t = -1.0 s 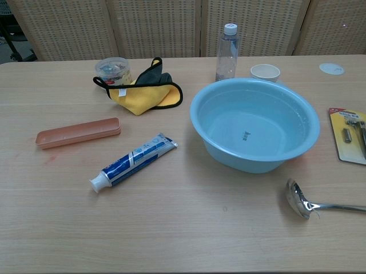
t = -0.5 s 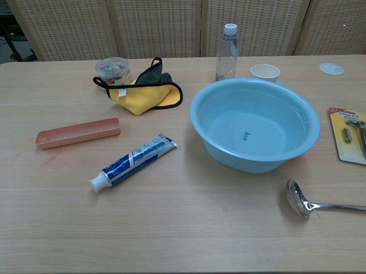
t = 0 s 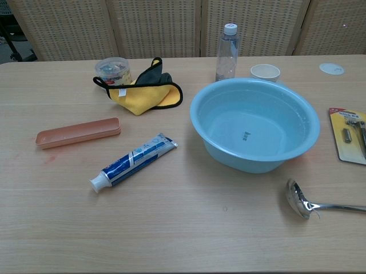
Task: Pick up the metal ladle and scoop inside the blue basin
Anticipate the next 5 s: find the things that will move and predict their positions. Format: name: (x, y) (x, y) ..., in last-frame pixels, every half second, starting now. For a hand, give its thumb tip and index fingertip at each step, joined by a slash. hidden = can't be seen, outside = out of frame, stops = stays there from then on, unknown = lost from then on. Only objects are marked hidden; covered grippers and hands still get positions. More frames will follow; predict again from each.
metal ladle: (337, 206) (337, 206) (337, 206) (337, 206) (337, 206) (337, 206) (337, 206) (338, 207) (338, 209) (337, 206) (342, 199)

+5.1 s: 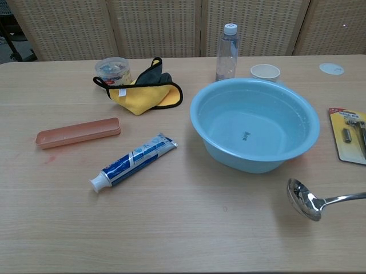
metal ladle: (343, 198) (349, 171) (318, 132) (276, 96) (262, 83) (269, 81) (284, 90) (293, 105) (294, 115) (291, 110) (278, 91)
five-fingered robot hand: outside outside outside (340, 75)/(338, 68) (314, 60)/(309, 53) (314, 55)/(309, 47) (326, 61)/(320, 53) (335, 81)/(329, 71) (340, 89)/(333, 81) (339, 79)/(332, 73) (332, 62)/(326, 56)

